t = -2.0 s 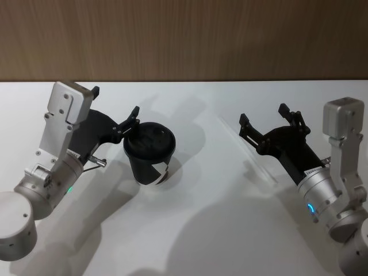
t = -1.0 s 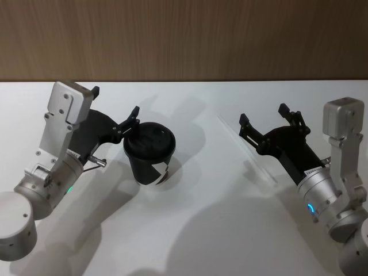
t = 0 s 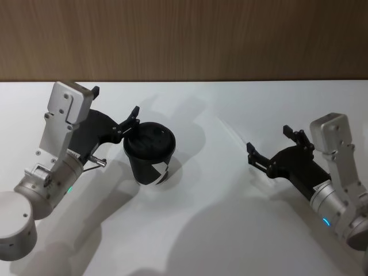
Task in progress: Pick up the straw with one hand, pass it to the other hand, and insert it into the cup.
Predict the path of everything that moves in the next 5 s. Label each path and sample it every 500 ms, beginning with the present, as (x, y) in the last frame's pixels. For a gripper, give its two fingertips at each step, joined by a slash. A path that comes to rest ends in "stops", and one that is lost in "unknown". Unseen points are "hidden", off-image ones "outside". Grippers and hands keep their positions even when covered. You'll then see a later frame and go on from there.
white straw: (247, 148) (247, 148) (247, 148) (247, 148) (247, 148) (247, 148) (248, 146) (248, 144) (240, 123) (216, 77) (187, 50)
robot's right gripper: (250, 145)/(285, 128) (250, 158)/(281, 139) (256, 158)/(287, 142) (256, 163)/(284, 147) (258, 165)/(279, 153) (262, 165)/(271, 160) (262, 167)/(265, 165) (261, 166)/(262, 165) (262, 137)/(263, 137) (244, 98)/(245, 97) (206, 75)/(207, 74)

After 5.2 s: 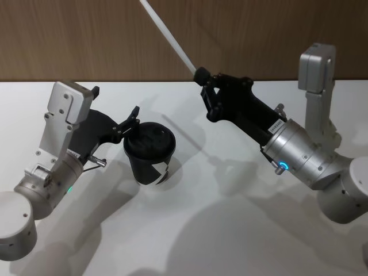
white straw: (175, 45) (171, 44) (167, 43) stops
robot's left gripper: (98, 88)/(136, 108) (98, 87)/(136, 107) (102, 74)/(141, 93) (105, 55)/(143, 72) (109, 42)/(139, 52) (124, 35)/(145, 37) (142, 31)/(157, 28) (151, 27)/(163, 22) (156, 24)/(168, 19) (161, 21)/(168, 17) (160, 19)/(163, 18)
robot's right gripper: (198, 72)/(199, 71) (189, 68)/(190, 67) (187, 67)/(188, 66) stops

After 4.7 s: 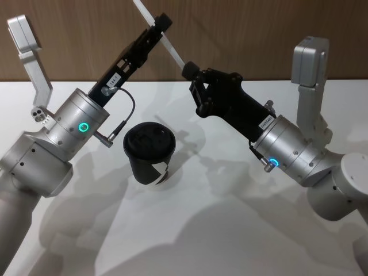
white straw: (166, 42) (164, 42) (161, 43) (158, 43) (148, 47) (141, 51) (139, 54) (139, 58) (139, 62) (140, 65) (142, 68)
robot's left gripper: (161, 20)/(167, 17) (160, 20)/(160, 20) (158, 20)/(159, 20) (155, 21)/(156, 21) (149, 28)/(150, 28) (146, 37)/(147, 37) (145, 42)/(146, 43) (145, 48)/(146, 48) (145, 53)/(146, 54) (146, 58)/(147, 59) (148, 60)/(149, 60)
robot's right gripper: (186, 66)/(187, 65) (186, 66)/(187, 65) (182, 67)/(188, 62) (173, 71)/(194, 56) (167, 76)/(200, 54) stops

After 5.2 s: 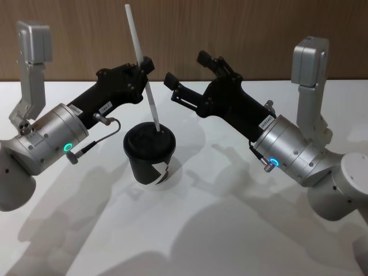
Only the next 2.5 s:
white straw: (143, 68) (147, 72) (160, 102) (164, 126) stops
robot's left gripper: (149, 60)/(150, 61) (152, 64)/(153, 65) (155, 69)/(161, 71) (148, 72)/(168, 82) (136, 82)/(166, 98) (132, 89)/(163, 105)
robot's right gripper: (167, 76)/(200, 53) (167, 76)/(200, 53) (167, 76)/(200, 53) (167, 76)/(200, 54) (177, 79)/(211, 57) (194, 88)/(228, 66)

